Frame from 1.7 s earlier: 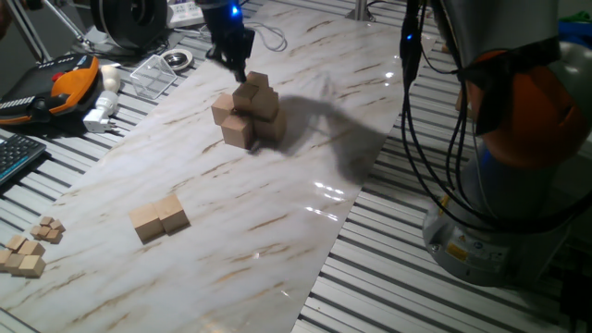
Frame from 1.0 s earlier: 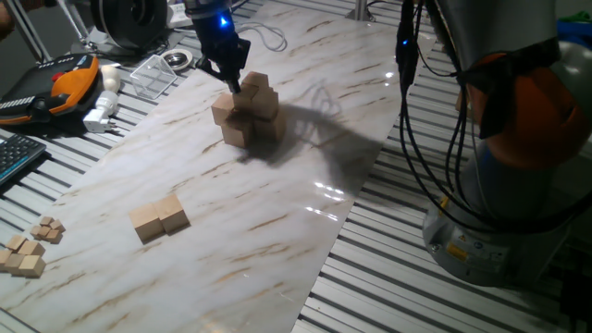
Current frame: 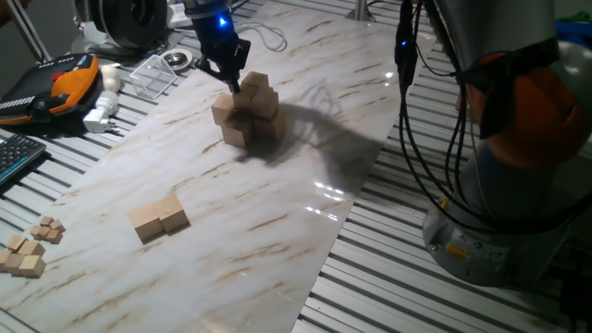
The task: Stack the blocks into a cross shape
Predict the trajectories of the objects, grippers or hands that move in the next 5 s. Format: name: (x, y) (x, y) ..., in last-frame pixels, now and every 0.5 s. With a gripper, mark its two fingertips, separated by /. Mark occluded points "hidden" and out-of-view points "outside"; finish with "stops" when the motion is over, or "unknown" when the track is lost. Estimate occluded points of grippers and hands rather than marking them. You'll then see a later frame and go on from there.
gripper: (234, 90)/(234, 90) (207, 96)/(207, 96) (201, 123)/(201, 123) (190, 145)/(190, 145) (175, 161)/(183, 160) (165, 167)/(188, 166) (161, 168)/(190, 172) (161, 169)/(187, 177) (164, 167)/(186, 180) (164, 168)/(186, 179) (159, 165)/(189, 177)

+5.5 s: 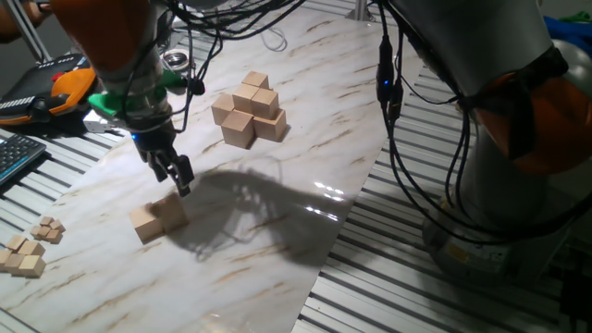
wooden cube: (170, 213) (170, 213) (170, 213) (170, 213) (171, 208) (172, 200) (174, 180) (180, 166) (186, 149) (198, 138) (209, 127)
gripper: (163, 176)/(183, 189) (161, 186)/(179, 201) (159, 192)/(176, 208) (159, 195)/(176, 212) (161, 199)/(176, 211) (162, 194)/(179, 203) (162, 171)/(182, 177) (166, 162)/(188, 165) (173, 147)/(195, 148) (185, 135)/(207, 137) (198, 123)/(218, 125)

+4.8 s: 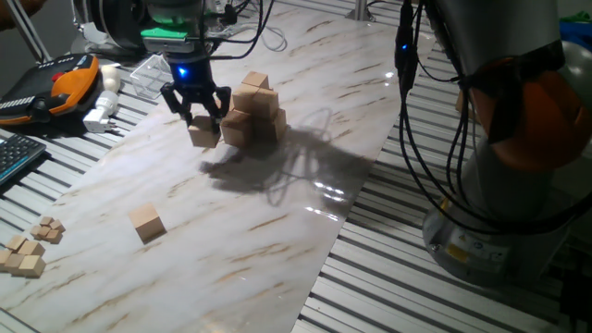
wooden cube: (204, 131) (202, 132) (198, 135) (200, 133) (206, 120) (219, 105) (228, 102) (232, 105) (234, 108) stops
gripper: (193, 127)/(214, 129) (192, 126)/(213, 128) (187, 130)/(208, 132) (188, 129)/(208, 132) (198, 116)/(218, 120) (208, 99)/(226, 103) (219, 97)/(236, 102) (223, 100)/(241, 104) (224, 104)/(242, 108) stops

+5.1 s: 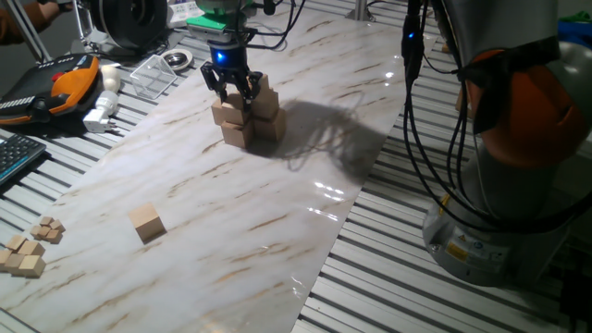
gripper: (226, 105)/(244, 109) (226, 105)/(244, 109) (226, 105)/(244, 109) (223, 103)/(246, 109) (217, 102)/(242, 108) (194, 96)/(228, 103) (179, 107)/(214, 114) (180, 118)/(204, 121) (187, 120)/(198, 120) (192, 120)/(192, 120) (193, 120)/(193, 120)

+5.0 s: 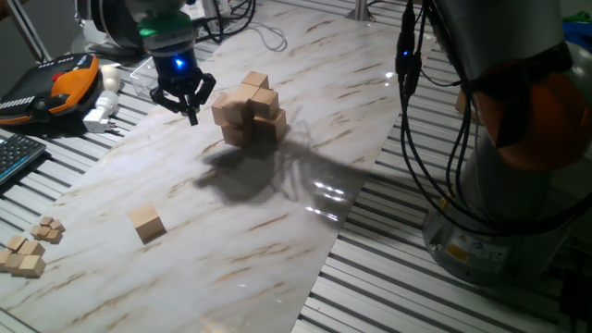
gripper: (193, 120)/(193, 120) (183, 122)/(183, 122) (168, 151)/(179, 144) (154, 172)/(164, 164) (156, 172)/(156, 172) (148, 186)/(154, 182) (127, 206)/(150, 195) (116, 214)/(151, 201) (119, 219)/(153, 206) (119, 219)/(153, 204) (126, 219)/(152, 205)

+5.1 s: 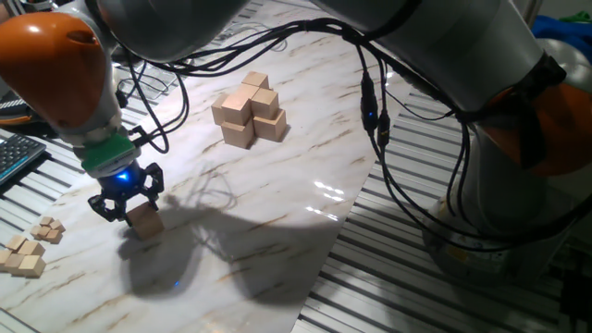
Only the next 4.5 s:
wooden cube: (146, 223) (145, 213) (153, 184) (161, 155) (163, 146) (164, 142) (165, 138) (172, 114) (185, 99) (195, 90)
gripper: (128, 219)/(151, 205) (129, 211)/(150, 198) (128, 173)/(147, 159) (146, 151)/(162, 137) (154, 145)/(170, 133) (152, 146)/(168, 135) (152, 144)/(168, 132) (159, 115)/(173, 102) (174, 100)/(185, 87) (187, 89)/(197, 77)

